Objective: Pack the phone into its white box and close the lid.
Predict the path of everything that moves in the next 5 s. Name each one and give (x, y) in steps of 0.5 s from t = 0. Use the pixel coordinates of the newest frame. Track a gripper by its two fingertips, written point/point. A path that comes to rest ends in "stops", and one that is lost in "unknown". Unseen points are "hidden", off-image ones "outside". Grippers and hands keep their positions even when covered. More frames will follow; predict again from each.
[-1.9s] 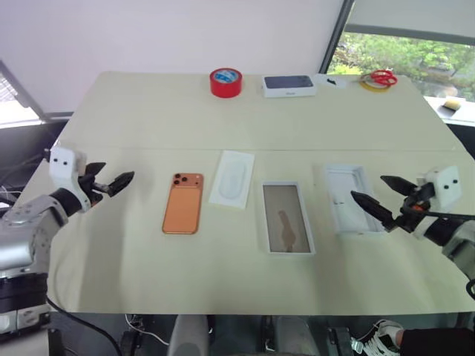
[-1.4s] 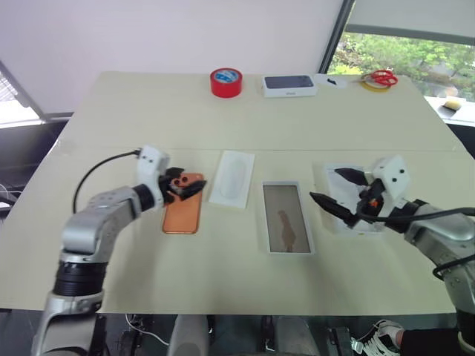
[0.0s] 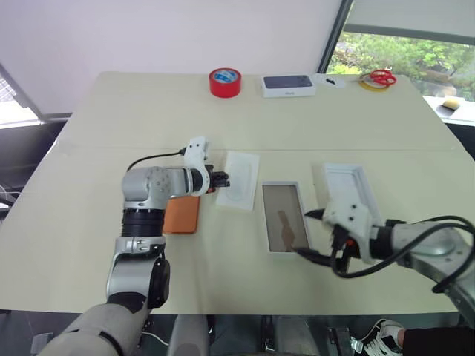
white insert tray: (238, 180) (231, 171) (212, 151) (243, 168) (252, 188) (254, 193) (255, 194) (256, 191) stops
white box base with brown interior: (287, 218) (286, 216) (263, 202) (260, 194) stops
left gripper: (229, 176)/(229, 184) (221, 165)/(220, 171) (200, 148)/(197, 152) (232, 162)/(229, 166) (242, 180)/(238, 188) (224, 182)/(229, 192) (198, 180)/(214, 193) (198, 190)/(212, 205) (179, 190)/(182, 199) (175, 196)/(167, 203) (187, 199)/(176, 207)
right gripper: (304, 214)/(292, 248) (288, 247)/(286, 254) (263, 233)/(261, 238) (291, 184)/(282, 213) (310, 180)/(296, 206) (286, 177)/(278, 192) (252, 175)/(252, 177) (251, 171)/(250, 173) (228, 182)/(227, 185) (209, 198)/(208, 200) (207, 204)/(206, 206)

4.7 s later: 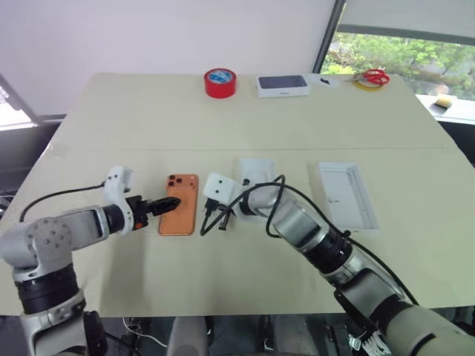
orange phone: (179, 205) (184, 204) (189, 203) (199, 197) (214, 185) (244, 181) (266, 187) (263, 190) (263, 190) (282, 196) (315, 213)
white insert tray: (258, 189) (258, 189) (257, 190) (258, 190) (262, 190) (263, 191) (263, 191) (263, 191) (263, 191) (282, 197) (315, 214)
white box base with brown interior: (258, 191) (258, 192) (257, 192) (258, 192) (262, 192) (263, 192) (263, 192) (263, 192) (263, 192) (282, 198) (315, 215)
white box lid with orange phone picture: (348, 197) (347, 197) (346, 197) (348, 197) (352, 199) (353, 200) (353, 200) (353, 200) (353, 200) (358, 202) (367, 203)
left gripper: (181, 200)/(171, 208) (190, 198)/(179, 206) (200, 195)/(188, 204) (203, 193)/(195, 199) (214, 182)/(207, 188) (243, 179)/(235, 185) (266, 184)/(258, 189) (262, 172)/(251, 181) (231, 185)/(229, 188) (258, 198)/(256, 200) (294, 218)/(292, 220)
right gripper: (206, 203)/(206, 205) (207, 204)/(206, 206) (207, 205)/(206, 207) (220, 200)/(220, 202) (253, 186)/(253, 189) (296, 187)/(296, 189) (321, 197)/(321, 200) (318, 194)/(318, 197) (295, 192)/(295, 194) (304, 201)/(304, 203) (334, 217)/(333, 220)

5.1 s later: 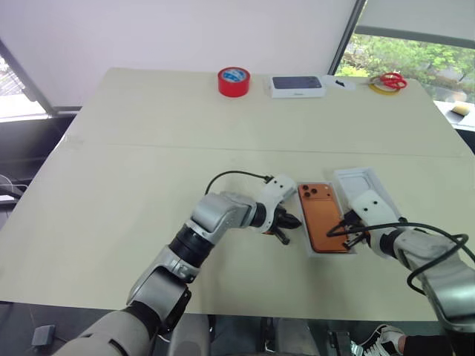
white box lid with orange phone picture: (370, 203) (369, 202) (371, 204) (369, 196) (353, 177) (283, 193) (291, 202) (298, 207) (306, 211) (305, 209) (314, 208)
left gripper: (302, 223)/(301, 225) (291, 216)/(290, 217) (269, 214)/(268, 216) (268, 224)/(267, 225) (262, 213)/(260, 214) (248, 191)/(246, 192) (267, 196)/(265, 197) (286, 201)/(284, 203) (306, 207)/(304, 208) (269, 190)/(267, 191) (288, 205)/(286, 206)
right gripper: (342, 222)/(341, 224) (348, 225)/(350, 229) (349, 213)/(358, 219) (344, 202)/(350, 206) (336, 176)/(339, 180) (269, 186)/(273, 191) (290, 191)/(294, 197) (318, 189)/(322, 196) (346, 188)/(351, 195) (339, 200)/(343, 204) (332, 201)/(333, 204)

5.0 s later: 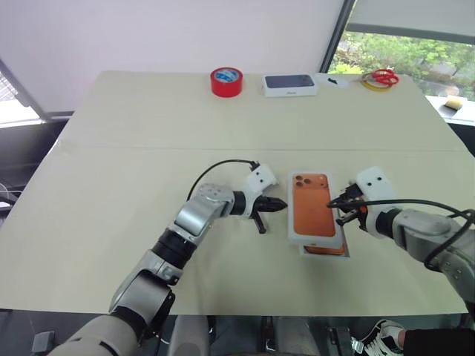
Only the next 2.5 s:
white box lid with orange phone picture: (314, 208) (321, 214) (325, 218) stops
left gripper: (288, 205)/(286, 206) (296, 210)/(295, 212) (300, 207)/(298, 208) (256, 195)/(255, 196) (213, 183)/(211, 185) (177, 173)/(176, 175)
right gripper: (332, 201)/(333, 204) (340, 211)/(341, 214) (350, 213)/(351, 216) (355, 202)/(355, 205) (359, 192)/(360, 194) (362, 185)/(362, 187)

